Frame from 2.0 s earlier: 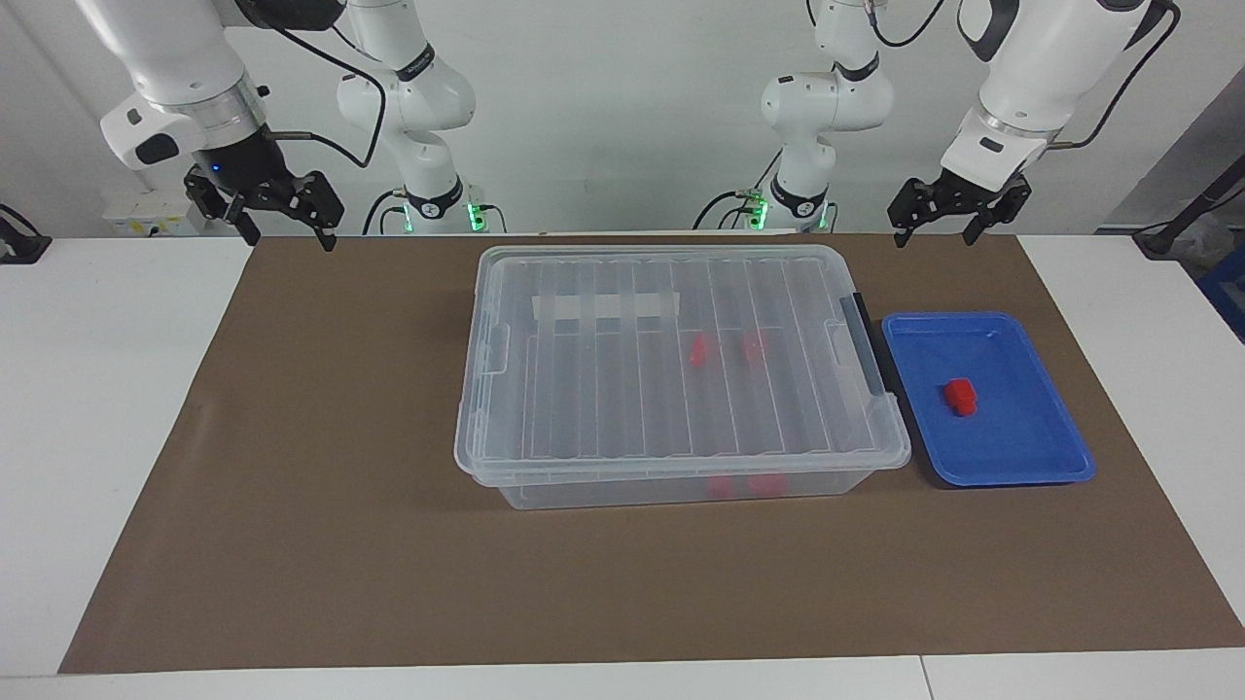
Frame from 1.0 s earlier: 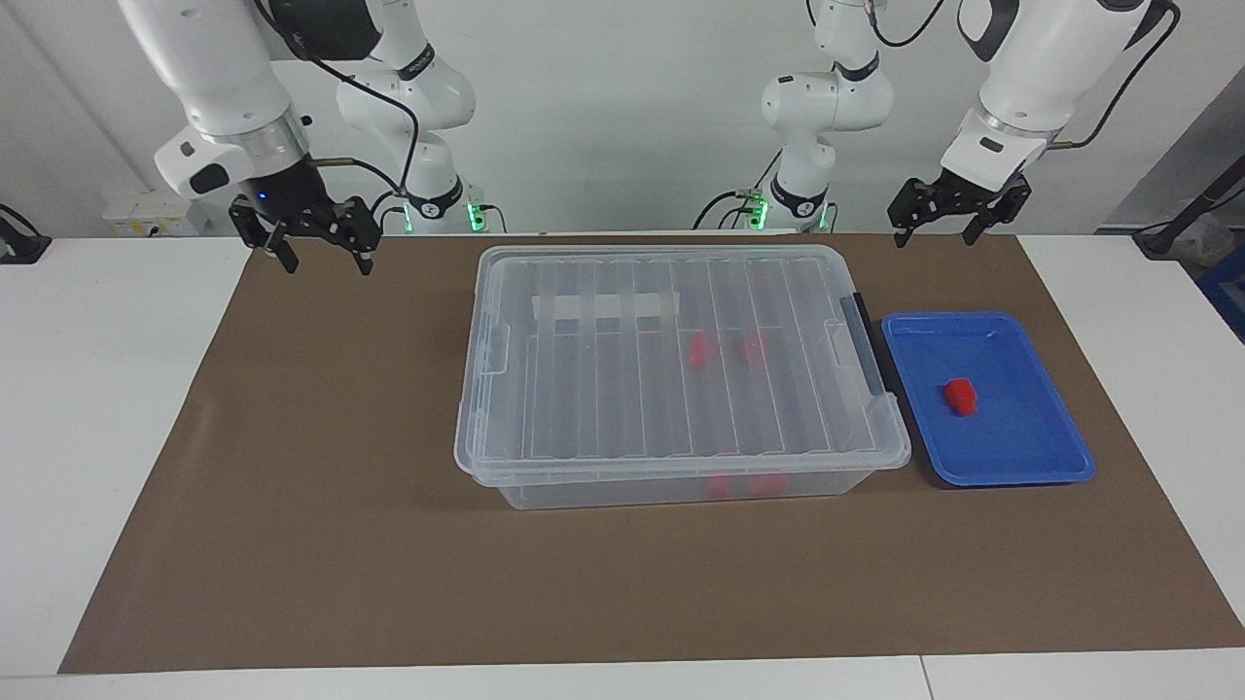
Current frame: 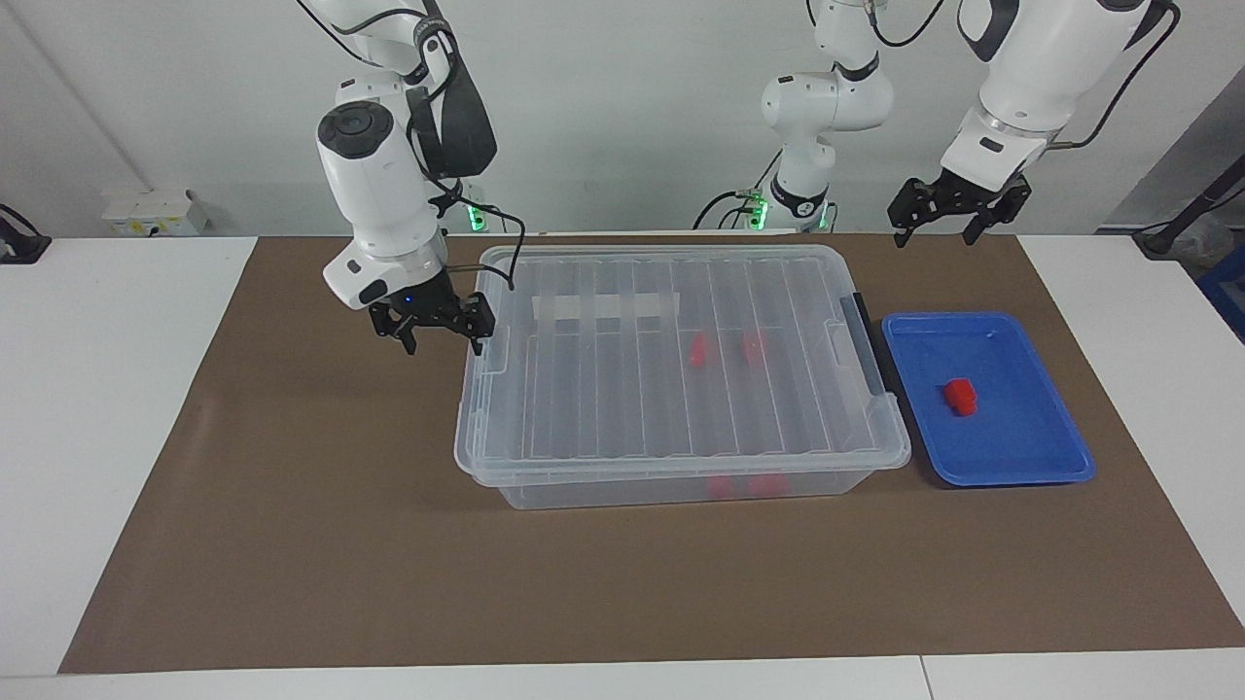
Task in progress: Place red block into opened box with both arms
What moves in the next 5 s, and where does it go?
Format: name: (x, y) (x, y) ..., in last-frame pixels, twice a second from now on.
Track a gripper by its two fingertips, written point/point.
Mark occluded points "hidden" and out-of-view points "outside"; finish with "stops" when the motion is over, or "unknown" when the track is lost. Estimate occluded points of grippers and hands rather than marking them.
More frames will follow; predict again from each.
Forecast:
clear plastic lid: (671, 356) (671, 356) (664, 356) (619, 356) (579, 356) (533, 356) (516, 357) stops
robot's left gripper: (904, 241)/(968, 239) (904, 241)/(968, 238) (904, 241)/(968, 238) (907, 240)/(971, 237) (961, 250)/(1025, 248) (970, 282)/(1034, 283) (979, 330)/(1037, 328) (959, 373)/(1011, 368) (956, 397)/(1006, 391) (952, 400)/(1000, 394) (947, 400)/(991, 394)
robot's right gripper: (416, 351)/(477, 352) (433, 360)/(492, 360) (415, 363)/(474, 365) (366, 371)/(426, 372) (328, 373)/(387, 377) (282, 373)/(342, 376) (263, 373)/(324, 375) (256, 372)/(317, 375) (273, 334)/(337, 335) (281, 277)/(348, 280) (246, 245)/(317, 250)

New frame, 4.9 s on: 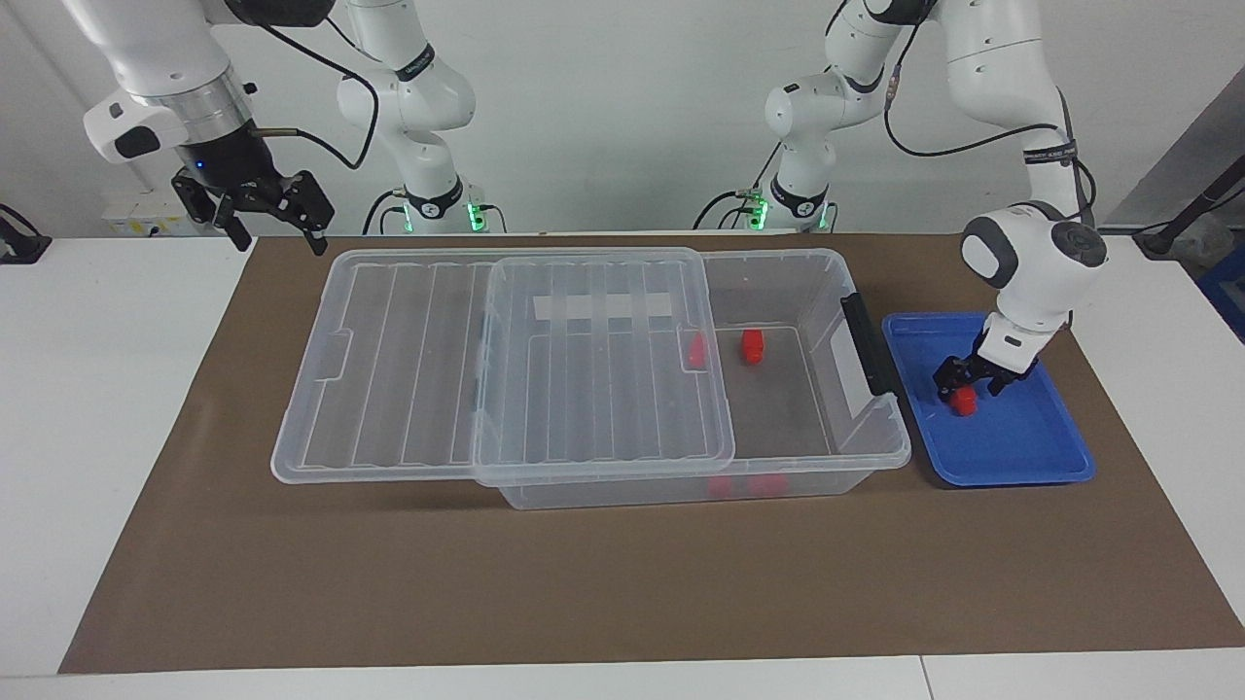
red block: (963, 397) (966, 398) (973, 395) (982, 376) (955, 345) (873, 340) (807, 356) (796, 377) (790, 389) (782, 405) (782, 415)
robot's left gripper: (947, 400)/(994, 393) (955, 402)/(973, 400) (958, 400)/(975, 398) (972, 379)/(991, 377) (943, 336)/(963, 332) (869, 326)/(889, 321) (792, 360)/(811, 356) (783, 382)/(801, 378) (776, 396)/(794, 392) (764, 412)/(782, 407) (769, 422)/(786, 418)

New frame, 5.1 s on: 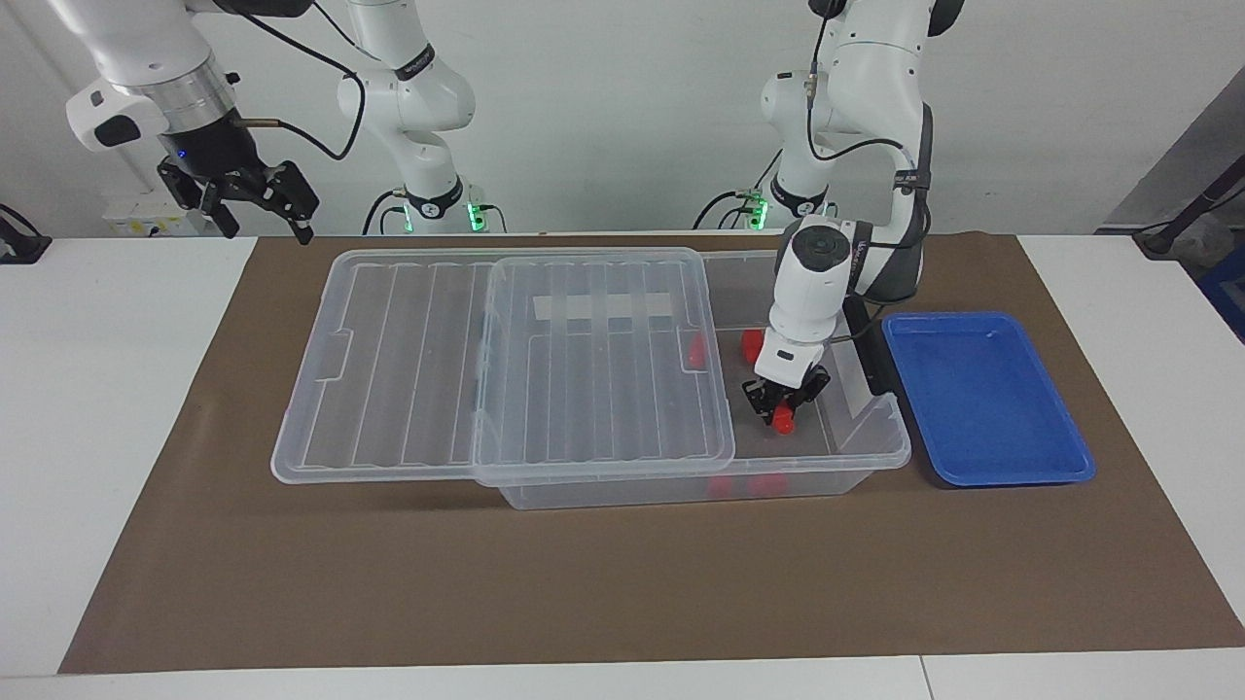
clear plastic lid: (508, 358) (508, 358) (508, 358) (508, 358) (508, 358) (508, 358) (508, 358) (508, 358) (508, 358) (514, 357) (539, 356)
robot's left gripper: (769, 423)/(787, 418) (768, 426)/(786, 422) (757, 425)/(803, 414) (759, 422)/(806, 410) (768, 402)/(819, 388) (782, 359)/(835, 343) (884, 292)/(944, 283) (948, 277)/(1010, 271) (949, 274)/(1013, 271) (922, 274)/(985, 276) (911, 256)/(976, 260)
robot's right gripper: (235, 233)/(305, 239) (235, 233)/(305, 239) (237, 228)/(306, 235) (236, 226)/(305, 233) (235, 228)/(304, 234) (229, 244)/(297, 251) (224, 282)/(288, 290) (236, 331)/(268, 335) (254, 377)/(255, 377) (283, 393)/(284, 393) (323, 393)/(324, 393)

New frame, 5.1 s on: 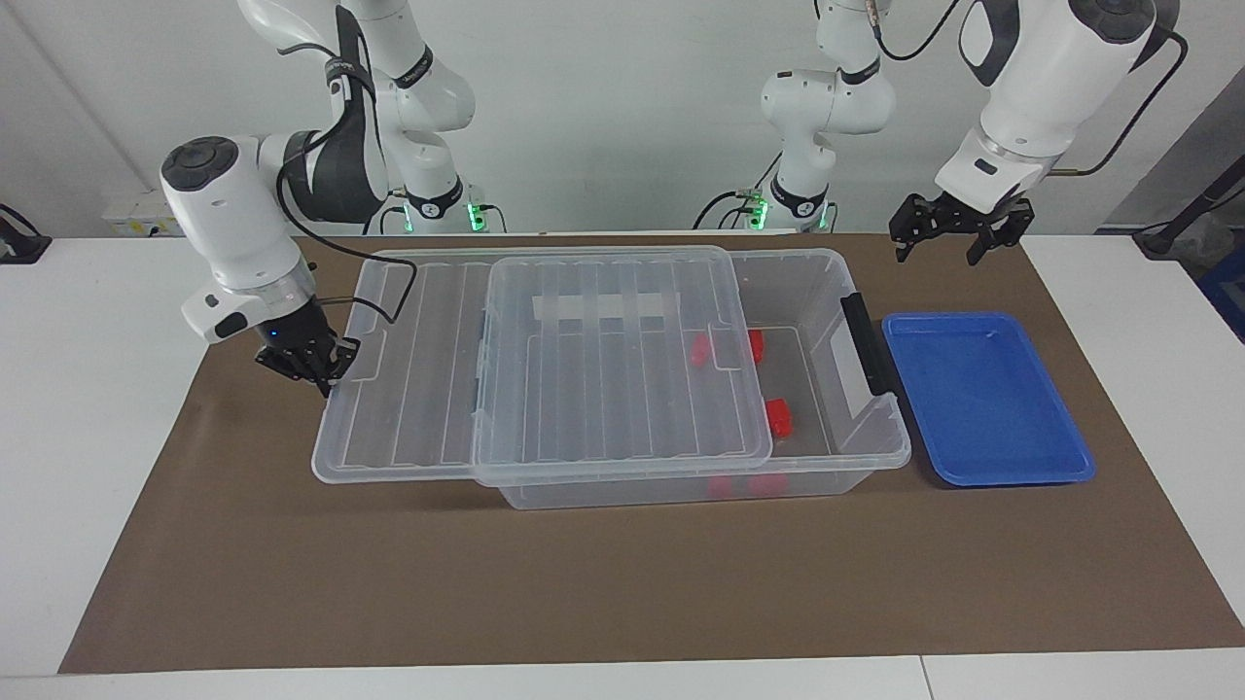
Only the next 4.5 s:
clear plastic lid: (543, 356) (592, 355) (632, 354) (653, 354) (664, 354) stops
robot's right gripper: (331, 393)/(331, 393) (380, 390)/(381, 390) (426, 384)/(427, 384) (443, 380)/(444, 380) (458, 377)/(458, 377) (456, 377)/(456, 377) (406, 368)/(409, 368) (297, 314)/(348, 323) (268, 249)/(333, 261) (283, 235)/(350, 246)

